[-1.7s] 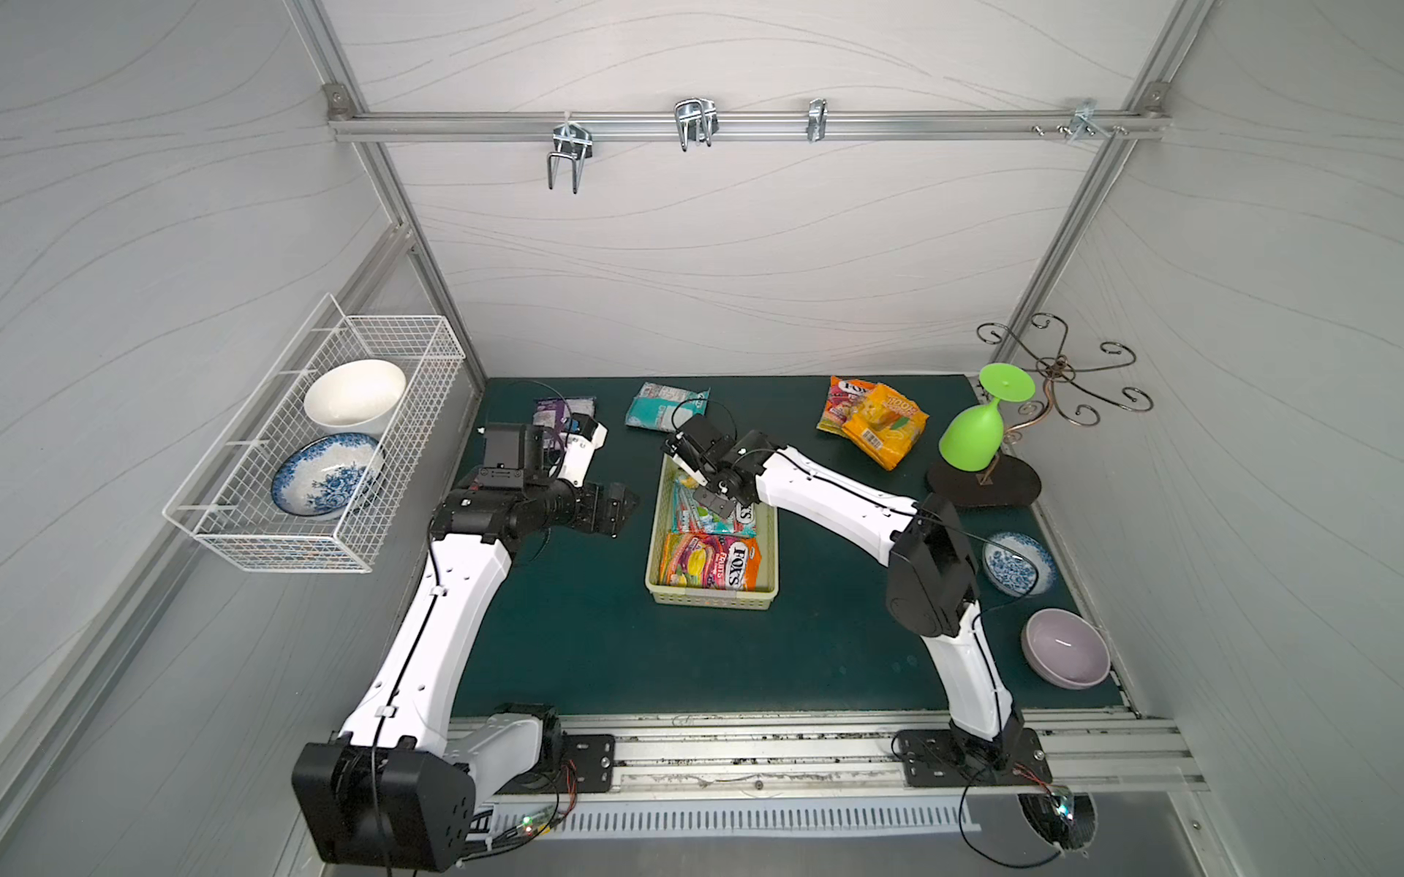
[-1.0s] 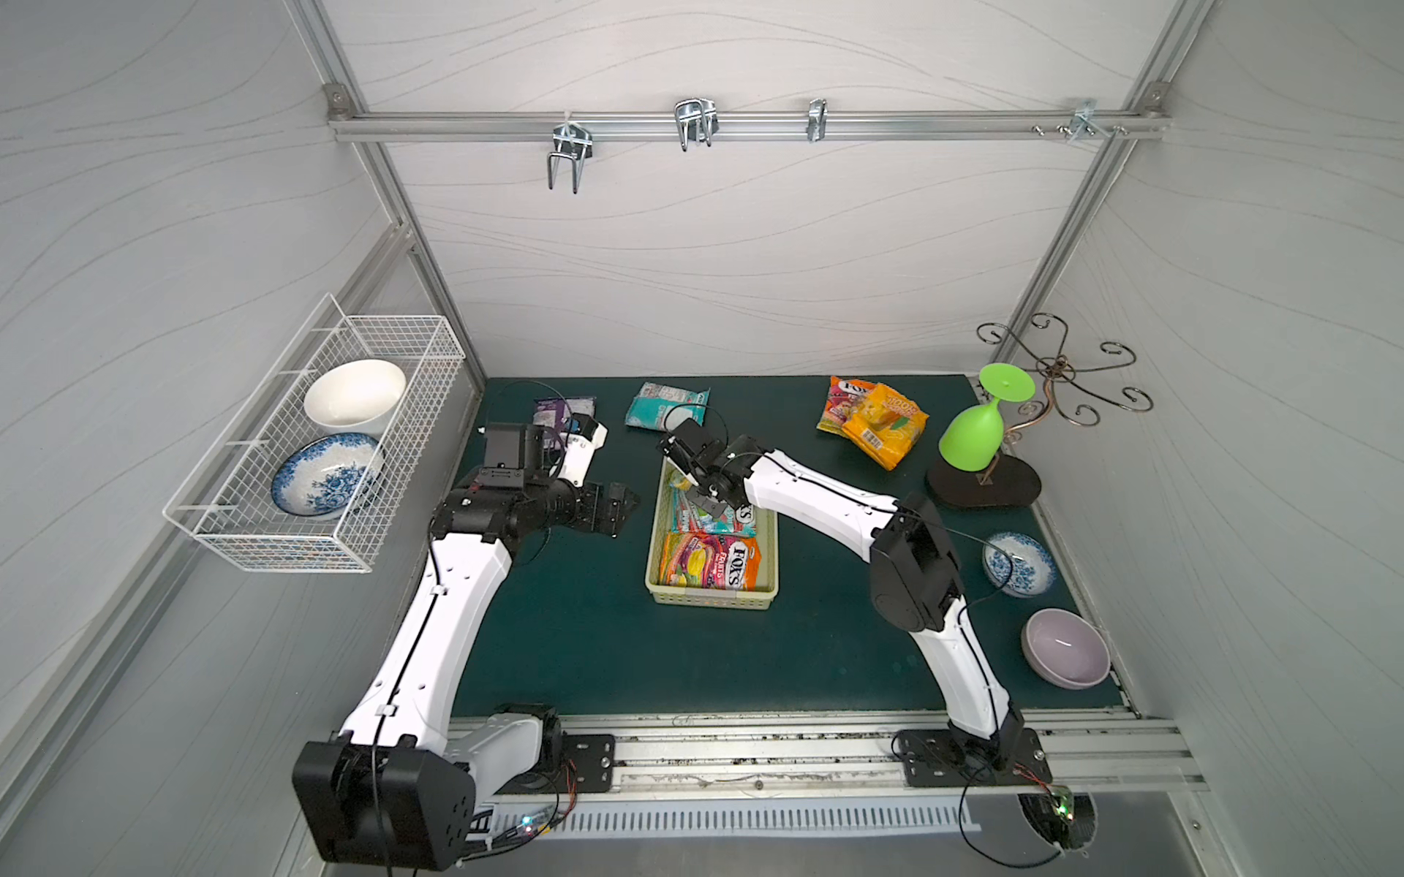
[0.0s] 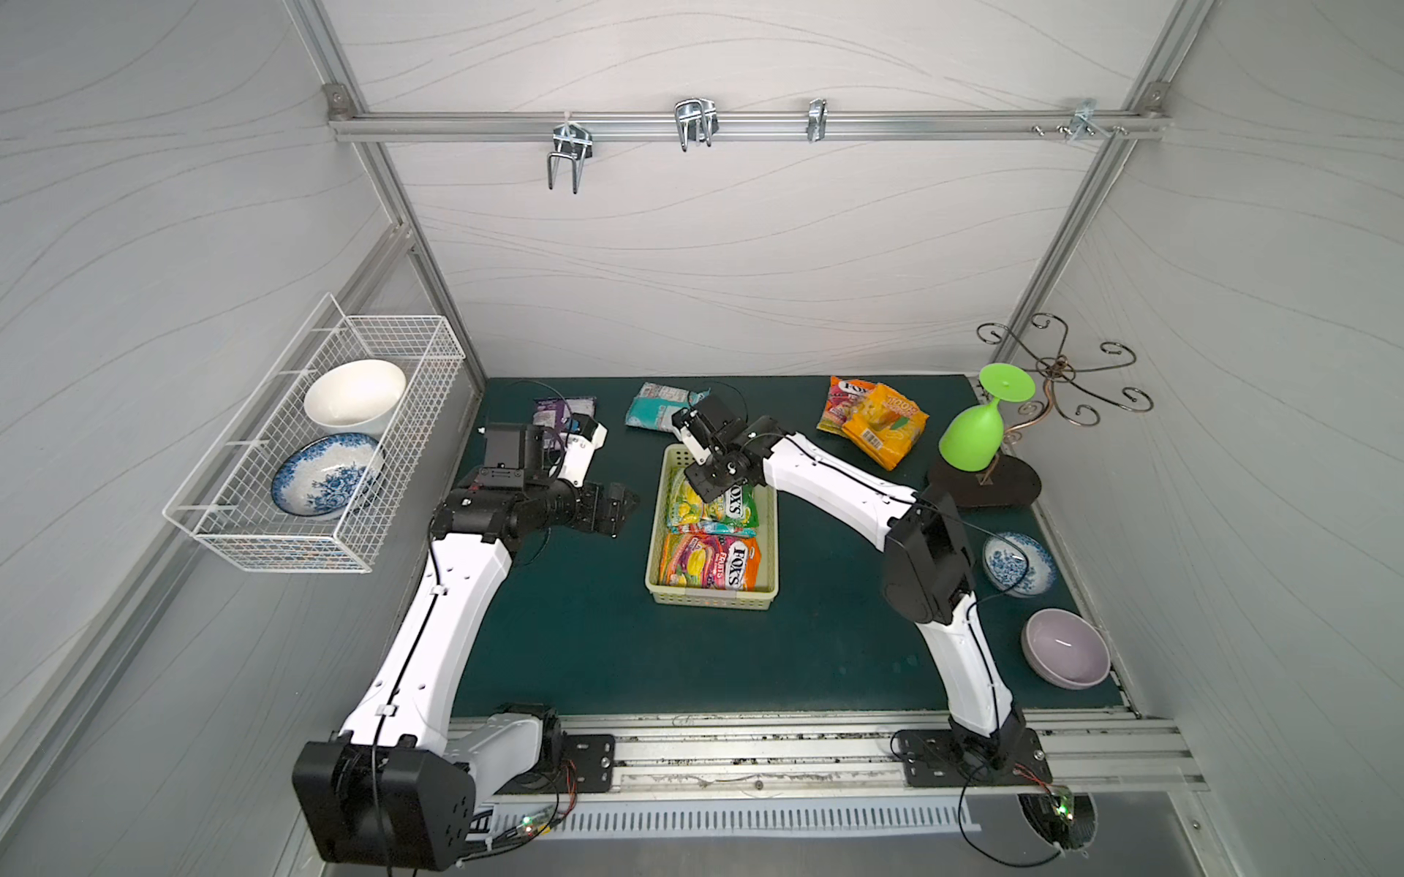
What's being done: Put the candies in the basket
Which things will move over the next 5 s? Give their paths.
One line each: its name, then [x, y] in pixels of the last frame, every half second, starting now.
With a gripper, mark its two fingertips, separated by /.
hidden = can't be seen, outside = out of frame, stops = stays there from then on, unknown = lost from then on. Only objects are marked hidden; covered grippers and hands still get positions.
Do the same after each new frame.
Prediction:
left gripper: [630, 526]/[636, 496] [630, 526]/[636, 496] [627, 526]/[634, 495] [623, 526]/[629, 494] [621, 524]/[627, 491] [621, 520]/[627, 487] [628, 485]/[634, 455] [636, 448]/[641, 422] [642, 418]/[647, 394] stops
right gripper: [695, 500]/[720, 491] [695, 515]/[720, 506] [712, 515]/[734, 517] [744, 502]/[762, 525] [788, 498]/[802, 530] [841, 502]/[854, 533] [845, 507]/[859, 538] stops

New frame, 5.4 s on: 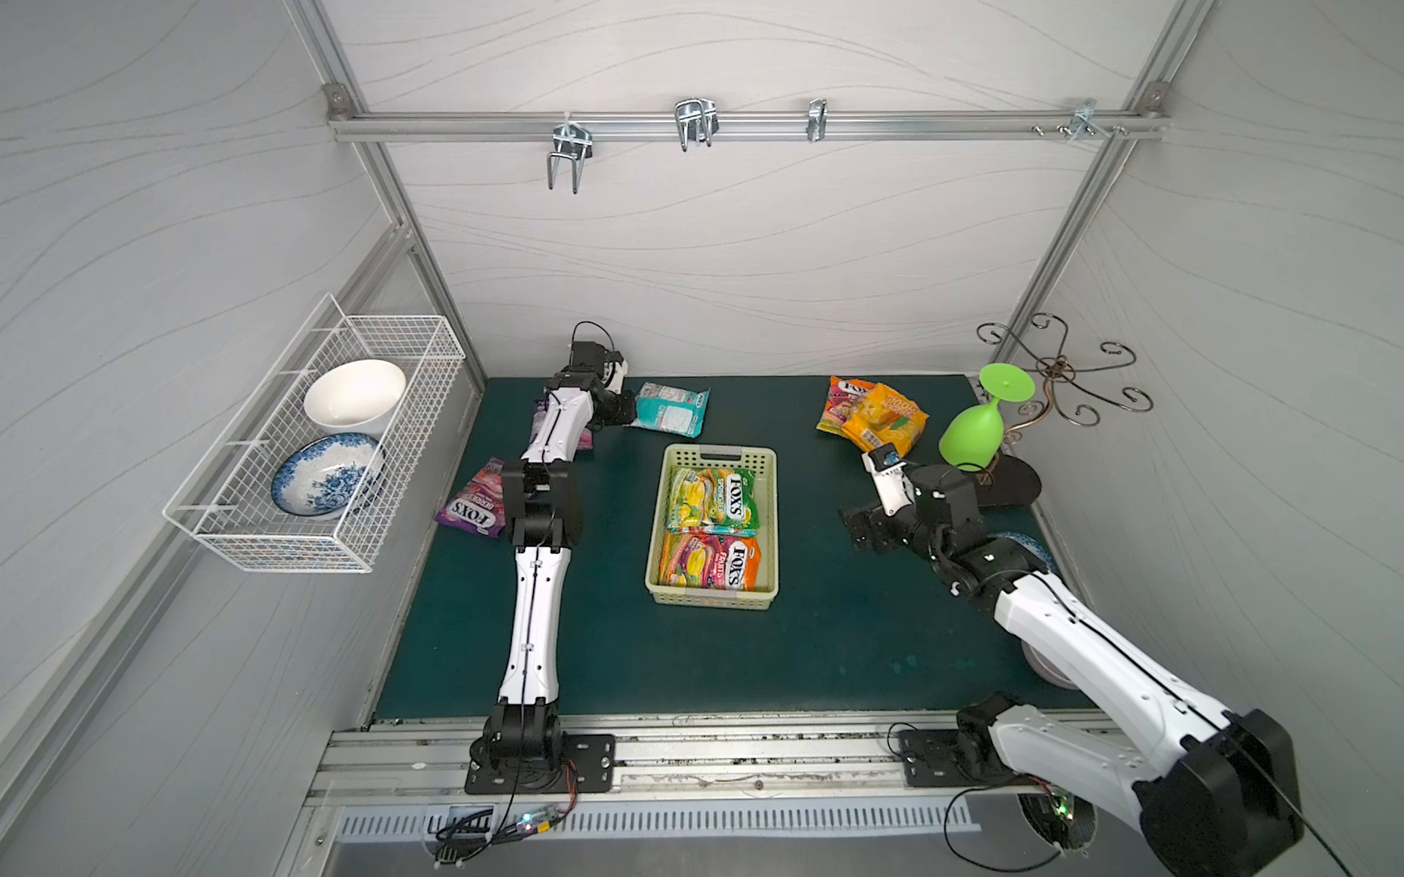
left gripper: [634, 414]/[636, 406] [632, 412]/[634, 404] [630, 402]/[633, 395] [634, 362]/[636, 353] [640, 386]/[642, 364] [630, 419]/[634, 395] [629, 425]/[632, 406] [625, 419]/[627, 409] [626, 396]/[628, 389] [639, 377]/[641, 370] [657, 411]/[659, 405]

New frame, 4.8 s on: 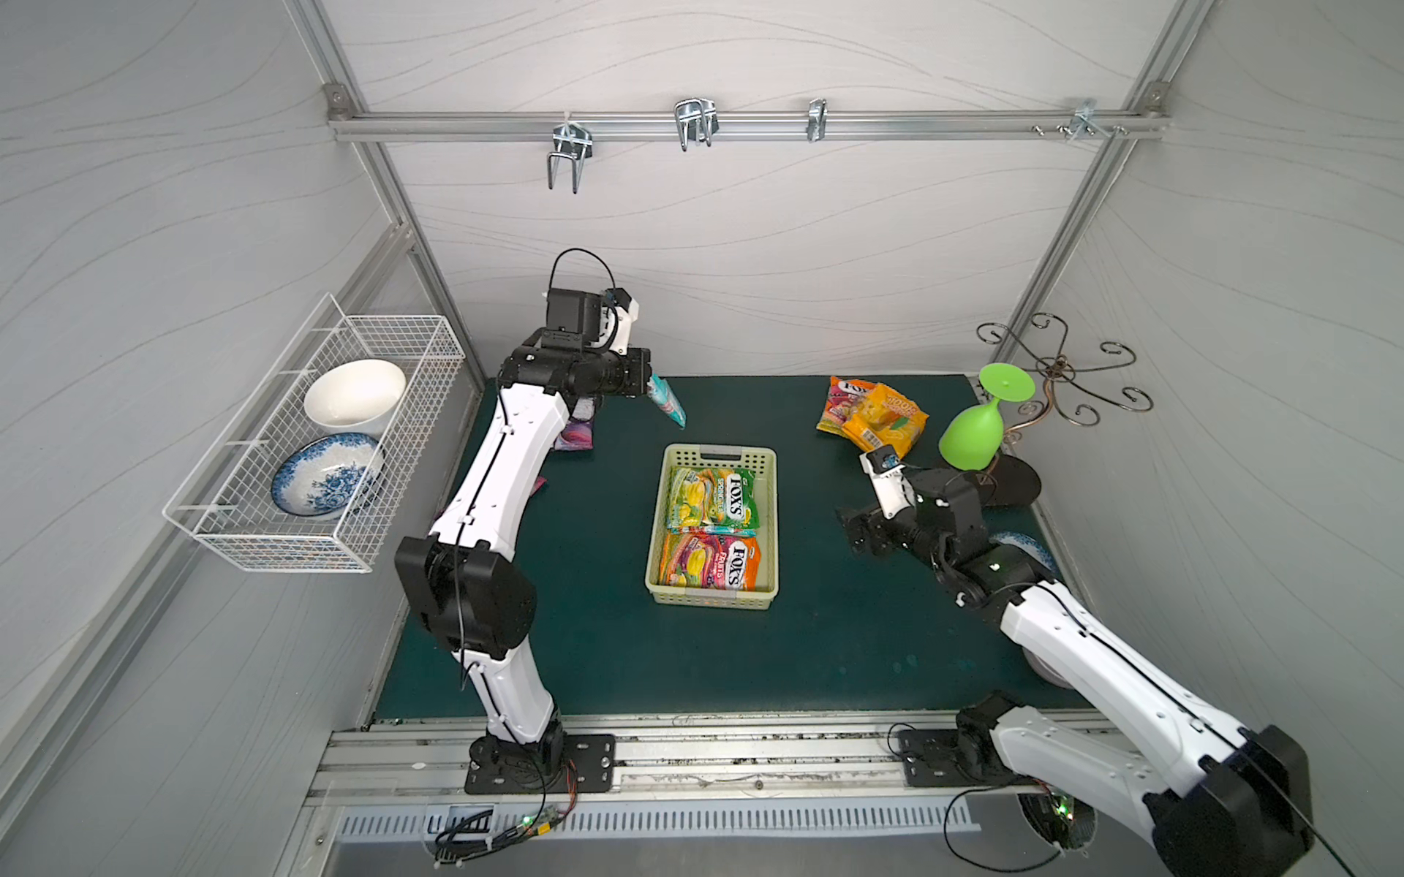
teal candy bag: [665, 399] [683, 467] [715, 509] [724, 543] [737, 551] [723, 557] stops
left gripper: [649, 381]/[652, 375] [666, 445]/[668, 439] [696, 488]/[698, 481] [717, 522]/[719, 515] [721, 537]/[724, 528] [681, 550]/[691, 525] [650, 549]/[661, 518] [629, 541]/[636, 508] stops
right gripper: [840, 517]/[856, 548] [842, 515]/[858, 548] [842, 515]/[858, 548] [842, 515]/[858, 548] [841, 517]/[856, 550] [826, 530]/[843, 561] [788, 540]/[812, 567] [738, 550]/[771, 569] [714, 562]/[744, 574] [696, 566]/[725, 576] [689, 563]/[720, 572]

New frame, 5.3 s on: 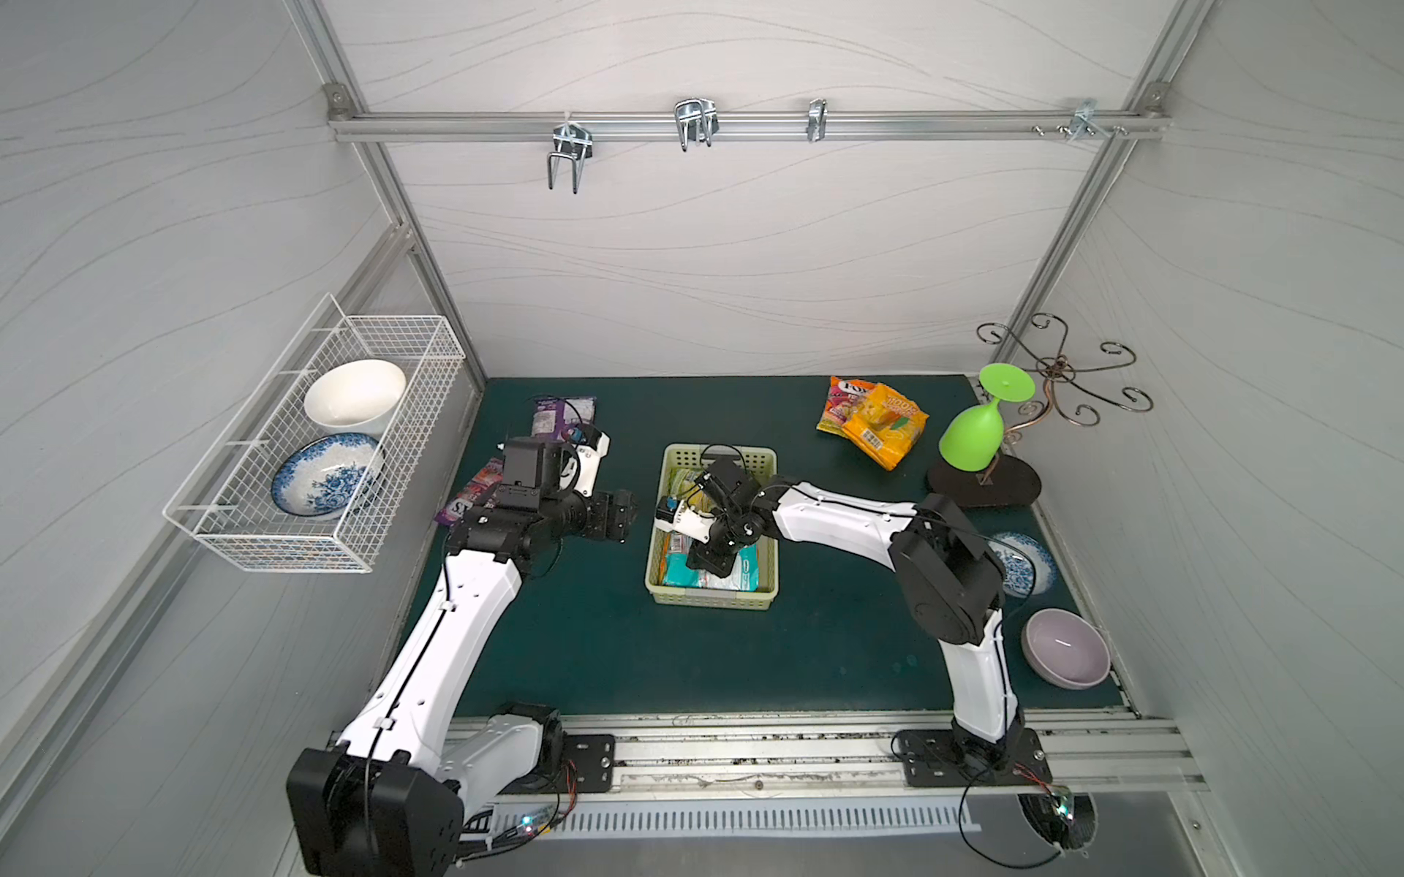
left gripper: [627, 535]/[634, 500] [627, 535]/[634, 500] [625, 535]/[632, 500] [622, 532]/[629, 497] [600, 522]/[615, 489] [562, 505]/[592, 477] [547, 492]/[578, 472] [542, 481]/[573, 465] [546, 471]/[573, 457] [552, 461]/[567, 453] [552, 449]/[560, 445]
right gripper: [689, 566]/[720, 577] [715, 557]/[748, 568] [728, 577]/[761, 588] [770, 554]/[803, 576] [809, 542]/[837, 572] [844, 540]/[865, 574] [857, 533]/[875, 566] [864, 527]/[881, 562] stops

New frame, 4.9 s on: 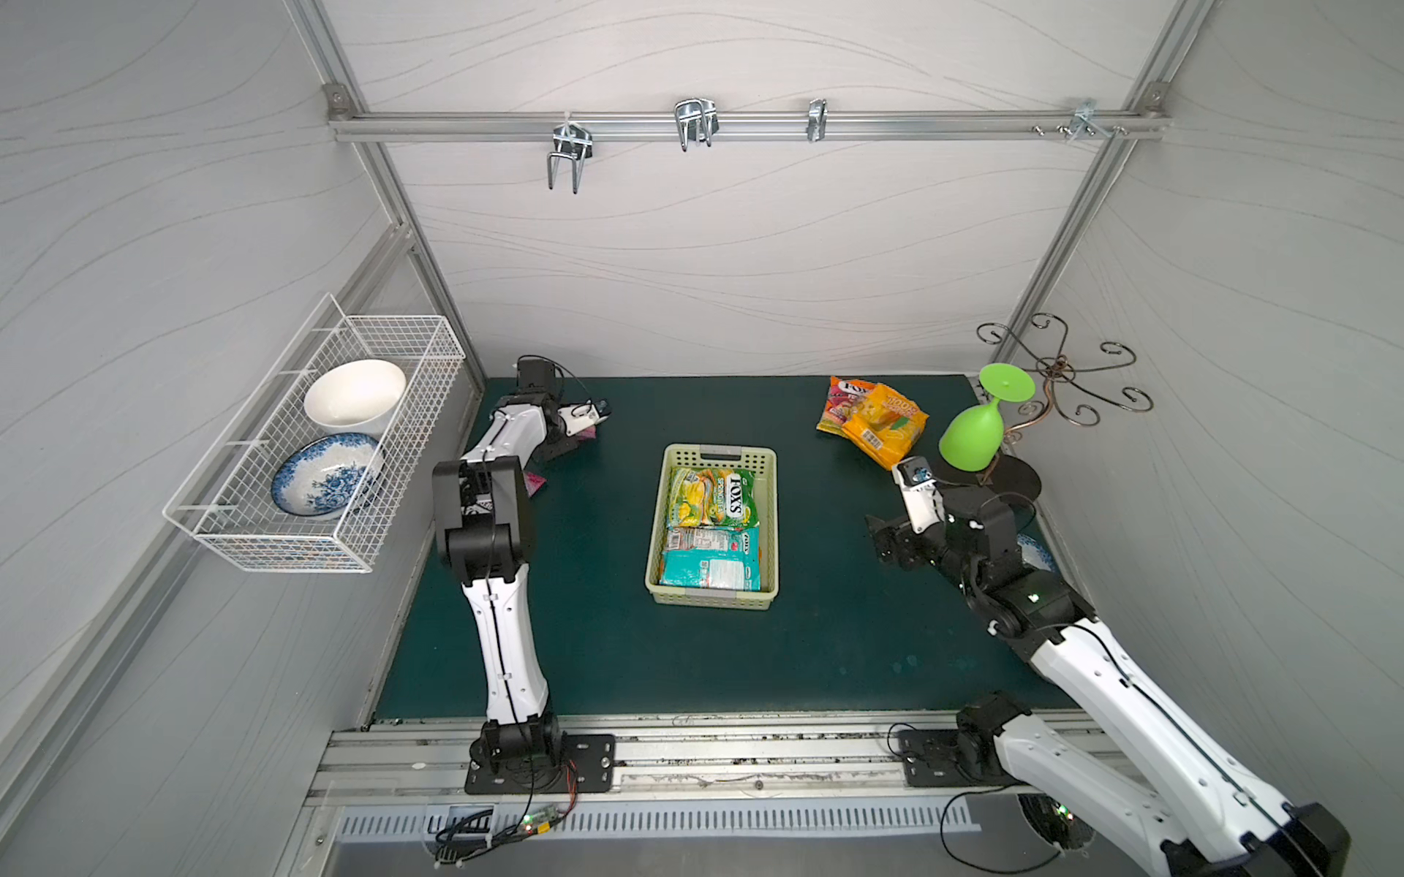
purple candy bag: [568, 425] [588, 418] [624, 401] [683, 441] [717, 498] [741, 480] [744, 478] [733, 476] [715, 490] stops
left gripper: [551, 452]/[559, 447] [558, 433]/[567, 427] [584, 419]/[591, 413] [645, 436]/[651, 431] [689, 467]/[693, 460] [717, 441]/[722, 434] [722, 441]/[726, 434] [703, 437]/[708, 430] [681, 449]/[697, 417] [646, 480]/[664, 409] [610, 498]/[645, 465]

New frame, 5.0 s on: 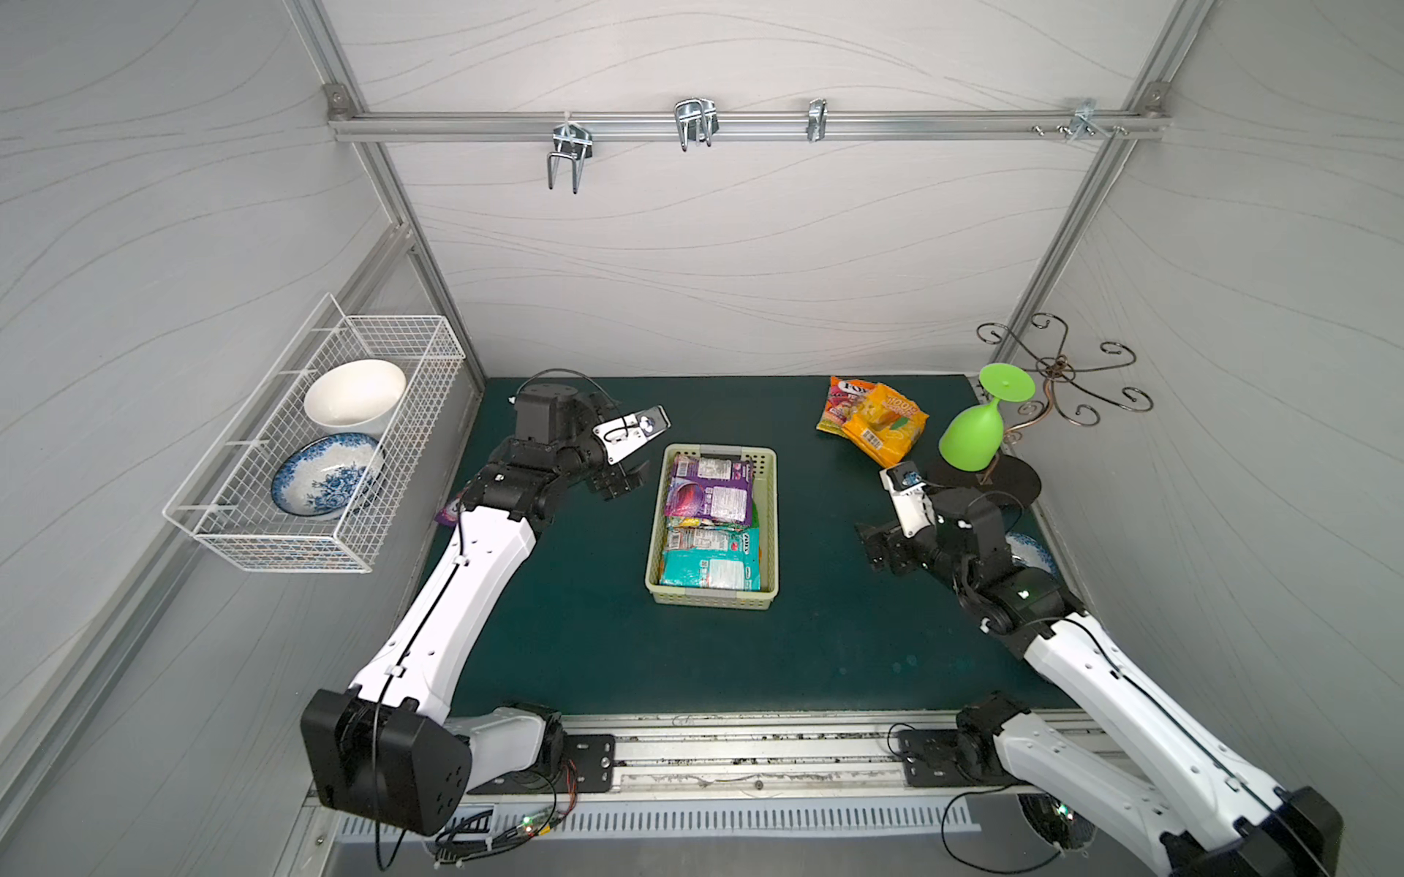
left gripper: [610, 498]/[645, 465] [606, 506]/[621, 465] [595, 505]/[599, 461] stops
right gripper: [858, 531]/[873, 566] [834, 520]/[849, 553] [751, 514]/[770, 545] [693, 488]/[711, 514] [681, 482]/[700, 505] [689, 477]/[709, 499] [730, 442]/[745, 463] [774, 417]/[785, 436] [784, 424]/[795, 443] [791, 424]/[802, 445] [795, 423]/[806, 443]

